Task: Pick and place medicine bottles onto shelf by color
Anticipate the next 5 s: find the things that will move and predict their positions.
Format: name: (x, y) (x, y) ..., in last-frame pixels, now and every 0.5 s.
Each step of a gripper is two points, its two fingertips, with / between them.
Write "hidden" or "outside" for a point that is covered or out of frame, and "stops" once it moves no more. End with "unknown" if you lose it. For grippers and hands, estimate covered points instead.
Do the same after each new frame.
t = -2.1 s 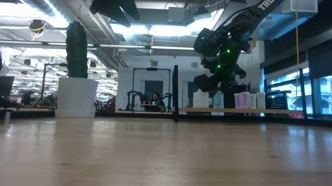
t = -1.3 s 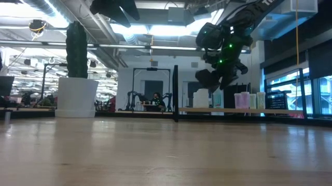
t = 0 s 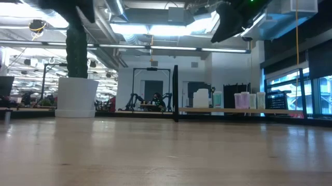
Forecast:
yellow medicine bottle with white cap: hidden hidden hidden hidden hidden hidden hidden hidden hidden (1, 97) (61, 67)
left gripper: (78, 27)/(93, 23) (53, 25)/(66, 16) (26, 30)/(37, 22) outside outside outside outside outside outside (0, 97)/(8, 96) (54, 66)/(64, 66)
right gripper: (212, 42)/(218, 42) (211, 41)/(217, 40) (209, 38)/(215, 38) (207, 36)/(213, 37) (206, 36)/(212, 37) (206, 36)/(212, 37) (206, 36)/(212, 37) (206, 36)/(212, 37) (206, 35)/(212, 37) (206, 35)/(212, 37) (225, 24)/(237, 26)

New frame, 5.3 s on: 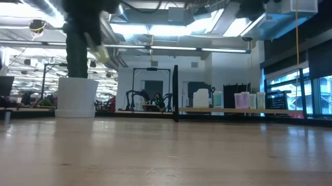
yellow medicine bottle with white cap: (96, 49) (136, 68) (167, 89) (167, 113) (168, 112) (170, 112) stops
left gripper: (87, 47)/(97, 48) (130, 67)/(137, 68) (164, 87)/(169, 88) (164, 110)/(168, 112) (166, 109)/(170, 112) (168, 109)/(172, 111) (169, 108)/(174, 111) (159, 79)/(165, 74) (127, 21)/(137, 20) (115, 10)/(126, 7) (116, 9)/(127, 7)
right gripper: (237, 17)/(252, 20) (242, 16)/(251, 22) (246, 16)/(249, 25) (245, 16)/(244, 30) (245, 16)/(244, 30) (245, 16)/(244, 30) (245, 15)/(244, 30) (245, 15)/(243, 29) (245, 14)/(242, 28) (216, 8)/(219, 10) (190, 34)/(179, 54)

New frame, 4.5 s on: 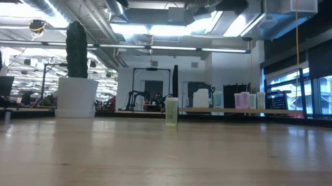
yellow medicine bottle with white cap: (172, 112) (172, 112) (172, 112) (172, 112) (173, 112) (173, 112) (172, 112) (173, 107) (190, 93) (219, 78) (251, 67)
left gripper: (115, 10)/(126, 7) (116, 9)/(127, 7) (112, 10)/(123, 9) (112, 10)/(123, 9) (112, 10)/(123, 9) (112, 10)/(123, 9) (112, 10)/(123, 9) (111, 7)/(122, 6) (109, 5)/(120, 3) stops
right gripper: (216, 8)/(219, 10) (190, 34)/(179, 54) (169, 79)/(165, 85) (166, 93)/(171, 94) (167, 96)/(173, 98) (171, 102)/(174, 107) (170, 102)/(171, 106) (169, 98)/(170, 101) (184, 83)/(186, 86) (213, 70)/(218, 71) (244, 62)/(251, 61)

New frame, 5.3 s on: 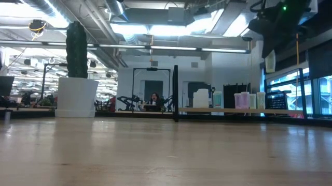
yellow medicine bottle with white cap: (270, 60) (272, 82) (274, 94) (274, 95) (275, 97) (276, 100) (276, 100) (282, 108) (293, 121) (297, 122) (298, 122)
right gripper: (262, 57)/(272, 55) (266, 78)/(277, 76) (268, 90)/(279, 88) (268, 91)/(280, 89) (268, 93)/(280, 91) (268, 96)/(281, 93) (267, 94)/(280, 91) (265, 92)/(276, 88) (271, 88)/(283, 86) (287, 81)/(300, 83) (290, 80)/(305, 82)

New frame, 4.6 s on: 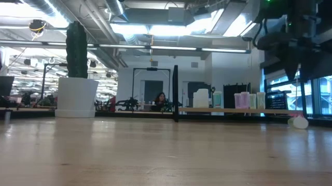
right gripper: (290, 80)/(304, 82) (290, 80)/(305, 81) (289, 79)/(306, 81) (290, 82)/(309, 83) (296, 88)/(316, 89) (295, 104)/(314, 103) (296, 115)/(315, 113) (293, 115)/(312, 112) (289, 120)/(317, 119) (286, 123)/(314, 121) (287, 128)/(310, 127)

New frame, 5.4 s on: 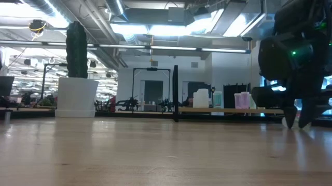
yellow medicine bottle with white cap: (297, 123) (298, 123) (298, 123) (298, 122) (298, 122) (298, 122) (298, 122) (298, 122) (291, 122) (285, 120) (297, 117)
right gripper: (289, 129)/(301, 128) (284, 122)/(290, 122) (276, 92)/(288, 91) (274, 84)/(295, 84) (275, 94)/(305, 96) (276, 117)/(306, 122) (281, 121)/(306, 126) (284, 124)/(300, 128) (281, 125)/(295, 127) (279, 125)/(295, 124) (297, 120)/(307, 116)

